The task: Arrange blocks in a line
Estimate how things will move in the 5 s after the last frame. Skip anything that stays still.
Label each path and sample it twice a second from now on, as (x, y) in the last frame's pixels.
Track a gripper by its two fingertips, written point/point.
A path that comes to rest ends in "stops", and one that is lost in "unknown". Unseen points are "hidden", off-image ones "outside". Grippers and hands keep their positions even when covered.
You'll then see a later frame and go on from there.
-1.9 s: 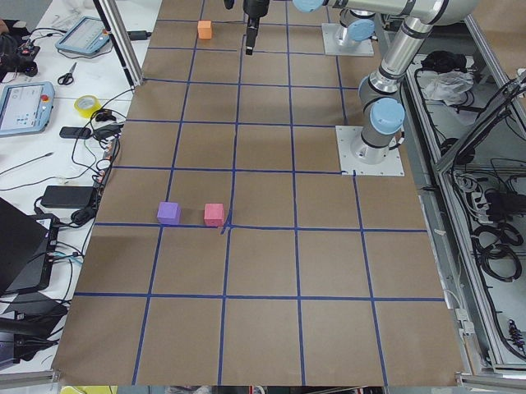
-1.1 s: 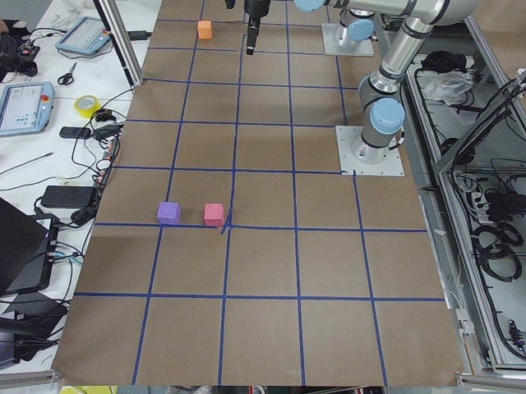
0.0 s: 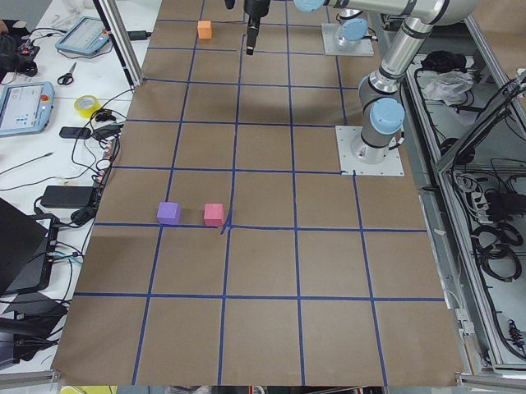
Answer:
orange block: (205, 30) (205, 30) (205, 30) (205, 30) (205, 30) (205, 30) (204, 30) (204, 30) (206, 42) (209, 56) (211, 71)
left gripper: outside outside outside (204, 10)/(205, 2) (204, 17)/(205, 9) (204, 25)/(205, 16) (204, 31)/(204, 22) (203, 35)/(204, 28) (205, 48)/(206, 40) (208, 62)/(209, 55) (211, 77)/(212, 69)

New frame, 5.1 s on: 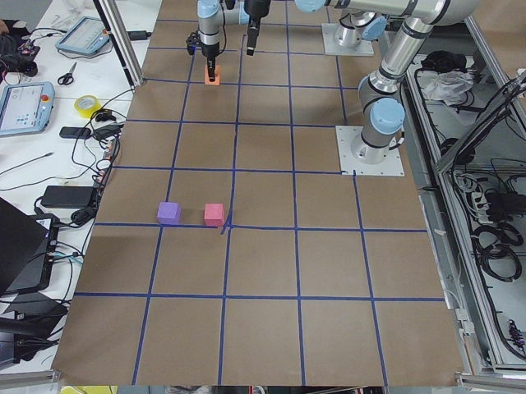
right gripper: (250, 55)/(251, 45) (249, 55)/(251, 45) (249, 55)/(251, 45) (240, 60)/(242, 50) (228, 67)/(230, 57) (217, 73)/(219, 64) (216, 78)/(218, 69) (219, 82)/(220, 73) (221, 86)/(222, 76) (219, 89)/(221, 79) (217, 90)/(218, 81)

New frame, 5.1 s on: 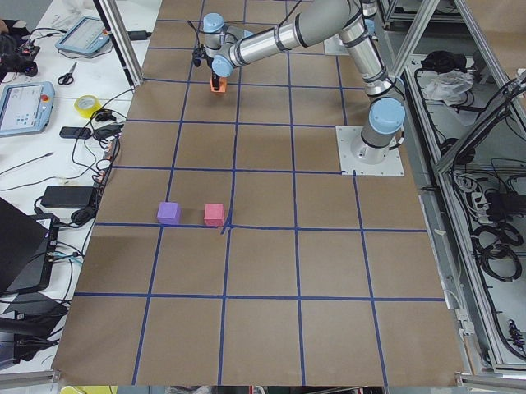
orange block: (218, 83) (211, 90) (205, 107) (198, 144) (192, 179) (194, 192) (195, 204) (195, 208) (194, 210) stops
right gripper: (216, 90)/(218, 81) (209, 97)/(211, 89) (202, 115)/(205, 106) (194, 153)/(197, 144) (187, 188)/(191, 178) (188, 202)/(191, 192) (188, 214)/(192, 203) (188, 218)/(191, 207) (187, 220)/(191, 209) stops

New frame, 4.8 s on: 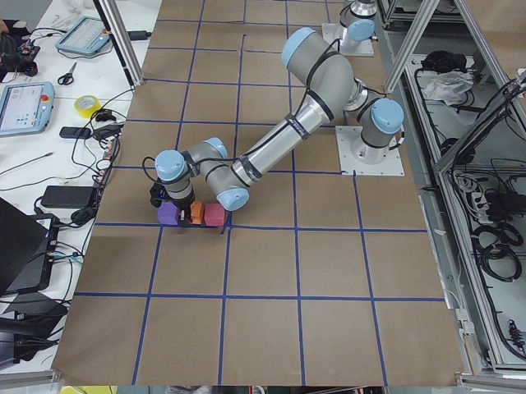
right gripper: (187, 222)/(190, 212) (187, 222)/(190, 212) (186, 223)/(190, 212) (186, 223)/(189, 212) (186, 223)/(189, 213) (185, 224)/(189, 212) (185, 225)/(189, 212) (184, 226)/(189, 211) (188, 196)/(193, 182) (196, 158)/(199, 144) (217, 113)/(220, 101)

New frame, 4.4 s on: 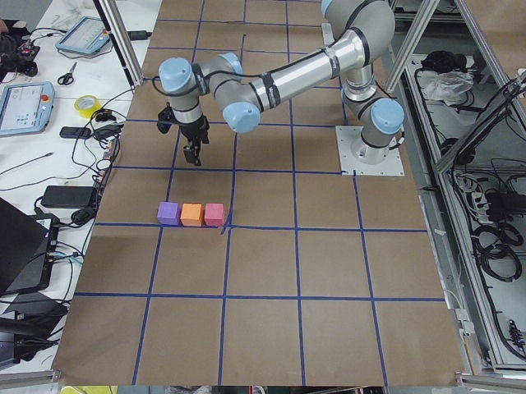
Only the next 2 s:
right gripper: (193, 164)/(196, 150) (214, 119)/(217, 107) (235, 73)/(237, 63) (245, 49)/(247, 40) (243, 48)/(247, 39)

